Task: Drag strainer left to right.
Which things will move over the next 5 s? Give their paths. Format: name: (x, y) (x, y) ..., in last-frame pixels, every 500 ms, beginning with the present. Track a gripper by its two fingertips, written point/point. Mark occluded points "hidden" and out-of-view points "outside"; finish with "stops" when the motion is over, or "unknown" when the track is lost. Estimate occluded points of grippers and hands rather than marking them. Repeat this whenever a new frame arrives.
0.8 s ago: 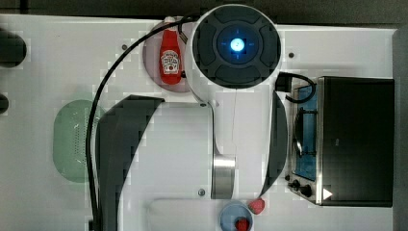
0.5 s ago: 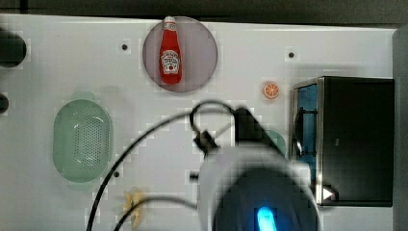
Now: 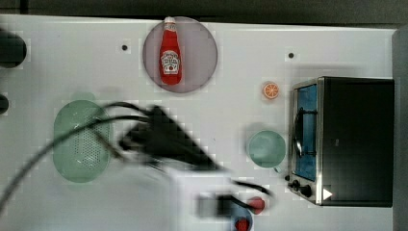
green oval strainer: (83, 141) (83, 141) (83, 141) (83, 141) (84, 143) (97, 143) (112, 143) (133, 142) (164, 138) (188, 136) (204, 138)
gripper: (186, 174)/(151, 137) (87, 175)/(62, 148) (64, 179)/(55, 148) (91, 160)/(90, 132) (103, 164)/(102, 138) (117, 160)/(117, 135) (130, 153)/(131, 128) (151, 156)/(153, 131) (183, 148)/(186, 122) (211, 147)/(211, 122) (227, 152)/(228, 127)

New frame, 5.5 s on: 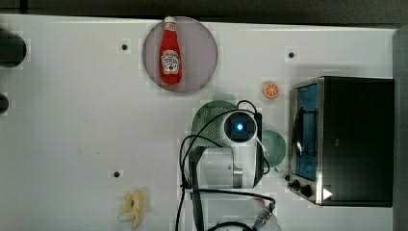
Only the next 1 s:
gripper: (233, 153)/(235, 128) (232, 157)/(226, 129) (226, 153)/(207, 116)

